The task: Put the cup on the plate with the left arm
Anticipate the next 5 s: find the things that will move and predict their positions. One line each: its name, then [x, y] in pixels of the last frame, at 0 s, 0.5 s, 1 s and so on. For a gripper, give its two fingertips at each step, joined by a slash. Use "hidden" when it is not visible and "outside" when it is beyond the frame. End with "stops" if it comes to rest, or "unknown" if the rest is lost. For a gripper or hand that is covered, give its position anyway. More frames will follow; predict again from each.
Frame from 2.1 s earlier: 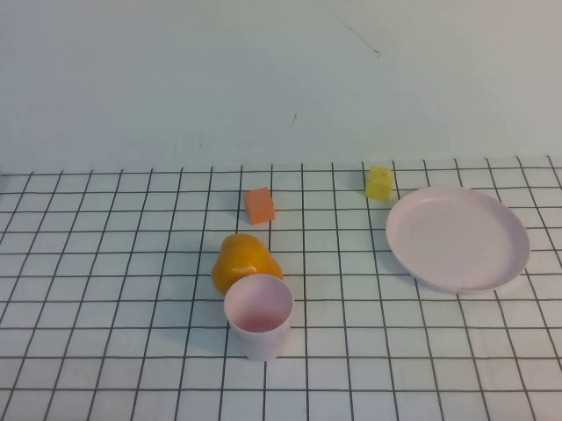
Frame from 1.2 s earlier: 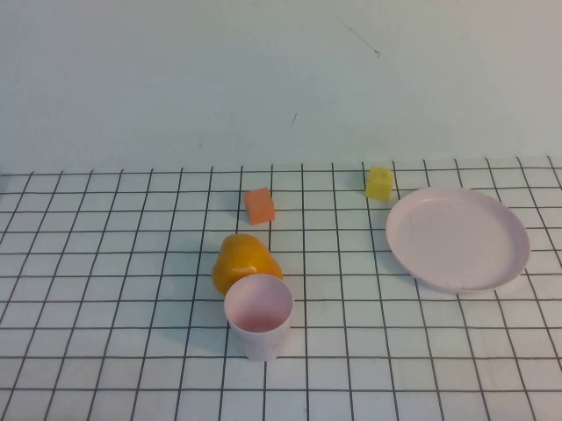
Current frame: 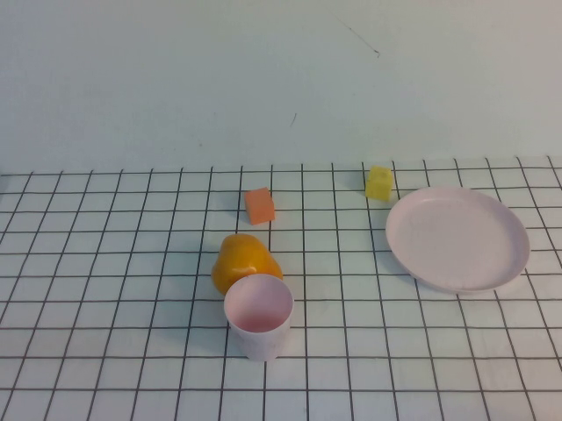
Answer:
pink cup: [259, 317] [259, 317] [259, 317] [259, 317] [275, 301] [332, 260] [424, 204] [433, 211] [445, 211] [455, 216] [460, 216]
robot's left gripper: outside outside [105, 241]/[127, 244] [200, 268]/[239, 284] [217, 309]/[235, 316] [321, 237]/[322, 237] [404, 192]/[405, 192] [415, 202]/[416, 202] [422, 205]/[422, 206] [415, 209]/[434, 214] [420, 151]/[451, 163]

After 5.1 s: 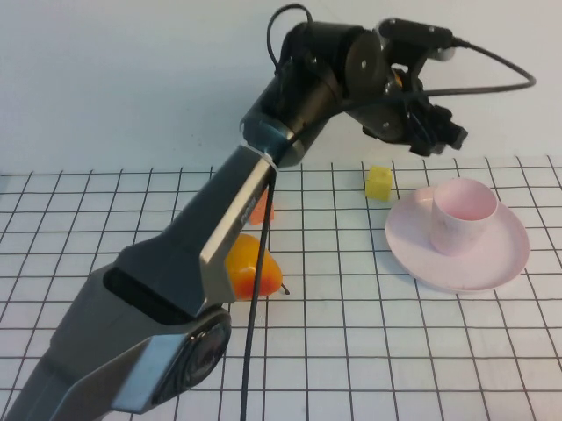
robot's left gripper: [412, 135]/[440, 145] outside outside [140, 143]/[140, 143] [138, 111]/[138, 111] outside outside outside outside outside outside

